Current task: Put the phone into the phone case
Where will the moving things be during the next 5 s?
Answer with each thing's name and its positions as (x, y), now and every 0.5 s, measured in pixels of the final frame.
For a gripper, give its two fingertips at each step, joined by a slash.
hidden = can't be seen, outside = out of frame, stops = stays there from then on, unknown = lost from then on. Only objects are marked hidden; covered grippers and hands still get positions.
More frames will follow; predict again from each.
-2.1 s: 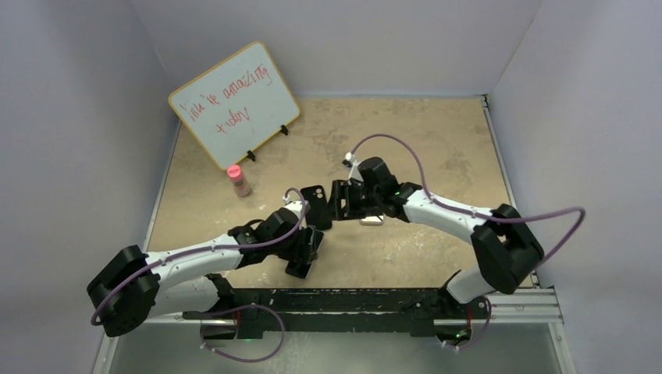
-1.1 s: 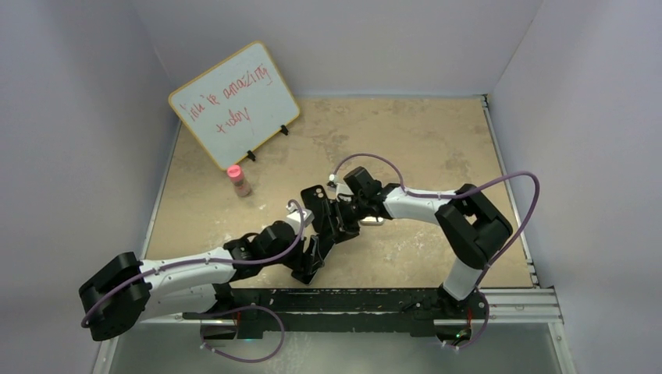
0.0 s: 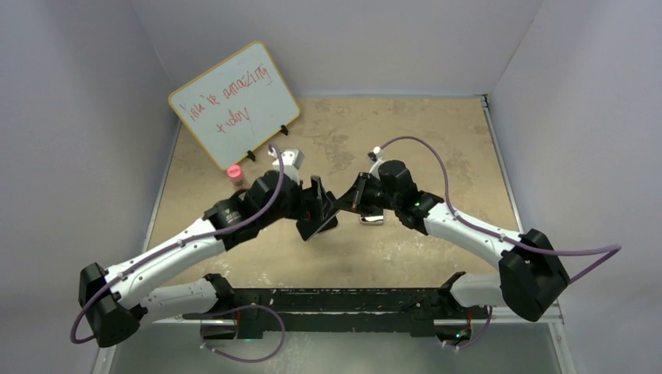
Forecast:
black phone: (320, 218) (333, 190) (331, 193) (331, 201) (332, 212) (332, 214) (332, 215) (334, 215) (334, 216) (332, 216) (328, 207)
robot's left gripper: (301, 200)/(330, 203) (286, 190)/(308, 184) (301, 207)/(310, 205) (309, 216)/(314, 215) (309, 217)/(313, 216) (309, 214)/(313, 212) (309, 212)/(314, 211) (310, 211)/(314, 210) (311, 210)/(315, 209) (308, 210)/(317, 208) (301, 201)/(318, 199)
robot's right gripper: (334, 204)/(335, 204) (350, 187)/(350, 187) (346, 192)/(346, 192) (341, 197)/(343, 199) (342, 228)/(346, 229) (338, 238)/(347, 239) (337, 225)/(350, 222) (339, 212)/(351, 210) (338, 219)/(344, 218) (341, 221)/(341, 221) (336, 210)/(336, 210)

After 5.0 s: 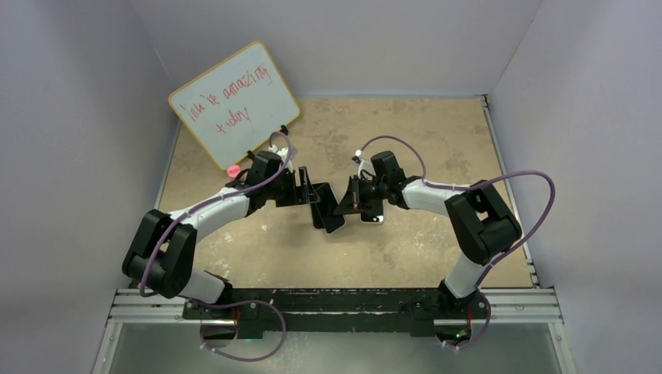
black phone: (328, 208) (325, 202) (325, 199) (329, 206) (326, 216) (326, 217) (335, 221) (341, 223) (339, 222) (331, 222) (337, 224)
black phone case: (324, 206) (325, 204) (326, 203) (330, 209) (327, 218) (327, 219) (336, 223) stops
robot's left gripper: (301, 201)/(319, 199) (303, 202)/(318, 201) (306, 203)/(319, 201) (310, 210)/(322, 208) (313, 214)/(322, 213) (314, 216)/(320, 214) (316, 217)/(320, 216) (316, 219)/(322, 217) stops
robot's right gripper: (336, 212)/(336, 212) (330, 202)/(330, 202) (331, 205)/(331, 205) (335, 213)/(335, 213) (331, 223)/(331, 223) (330, 224)/(331, 224) (337, 227)/(346, 229) (344, 227)/(354, 228) (350, 228)/(351, 228) (339, 228)/(340, 228) (337, 228)/(348, 229)

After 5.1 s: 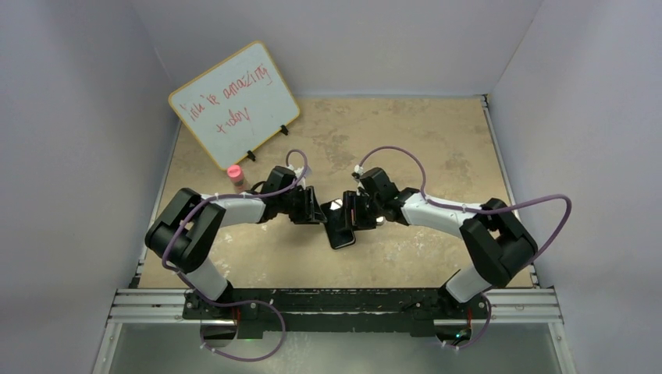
black phone: (338, 224) (338, 224) (338, 224) (335, 224) (328, 225) (328, 225) (328, 224) (330, 223) (334, 212) (329, 206) (327, 205)
black phone case: (338, 224) (338, 224) (338, 224) (335, 224) (329, 225) (329, 225) (329, 225) (331, 224) (334, 213) (329, 206) (327, 205)
robot's left gripper: (319, 221)/(325, 219) (319, 220)/(326, 219) (320, 220)/(326, 219) (320, 221)/(323, 221) (314, 224)/(317, 224) (314, 225)/(317, 224) (314, 225)/(318, 224) (314, 224)/(319, 223) (305, 213)/(324, 212) (321, 205)/(329, 205) (326, 205)/(327, 205)
robot's right gripper: (337, 227)/(351, 228) (337, 222)/(356, 223) (330, 218)/(352, 218) (323, 214)/(343, 218) (318, 211)/(332, 216) (318, 215)/(331, 219) (330, 220)/(330, 220) (333, 219)/(335, 220) (341, 206)/(341, 206) (337, 201)/(338, 201) (335, 207)/(339, 206)

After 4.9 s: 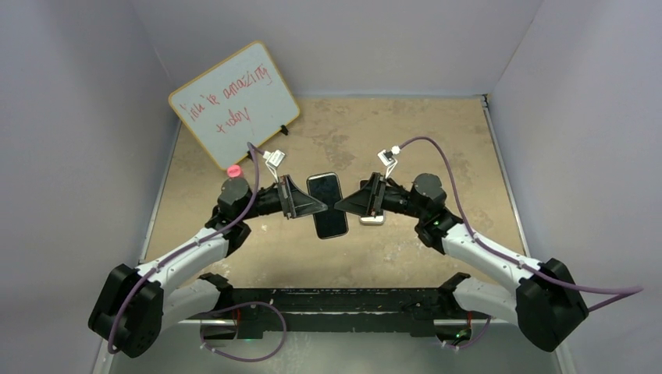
black phone: (327, 206) (328, 204) (327, 205) (324, 207) (323, 206) (322, 209) (322, 225) (321, 232) (323, 230) (323, 220) (324, 215)
black phone case: (327, 206) (328, 204) (327, 205) (324, 207) (323, 206) (322, 209) (322, 225) (321, 232) (323, 230) (323, 220) (324, 215)
robot's left gripper: (326, 206)/(327, 206) (327, 204)/(327, 204) (326, 205)/(327, 205) (323, 207)/(324, 208) (322, 207)/(323, 207) (321, 208)/(322, 209) (320, 225)/(321, 227) (319, 232)/(320, 234) (320, 229)/(321, 230) (321, 216)/(322, 216) (321, 214)/(322, 215)
robot's right gripper: (335, 205)/(338, 204) (337, 224)/(341, 222) (337, 226)/(337, 226) (336, 225)/(338, 226) (332, 229)/(335, 230) (334, 233)/(337, 233) (334, 219)/(343, 211) (329, 210)/(331, 207) (333, 207)/(335, 206) (332, 223)/(337, 219) (329, 224)/(330, 224)

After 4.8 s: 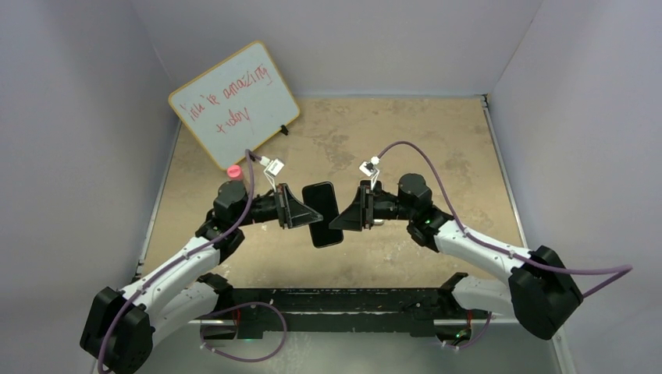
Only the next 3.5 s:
robot's left gripper: (321, 215)/(322, 215) (313, 207)/(321, 210) (285, 200)/(307, 210) (280, 200)/(302, 210) (279, 200)/(302, 210) (276, 199)/(301, 207) (274, 191)/(299, 197) (271, 189)/(297, 196)
robot's right gripper: (329, 225)/(332, 223) (330, 223)/(330, 223) (333, 221)/(333, 221) (327, 216)/(328, 216) (325, 208)/(344, 213) (343, 191)/(368, 190) (364, 191)/(388, 187) (365, 194)/(389, 190)

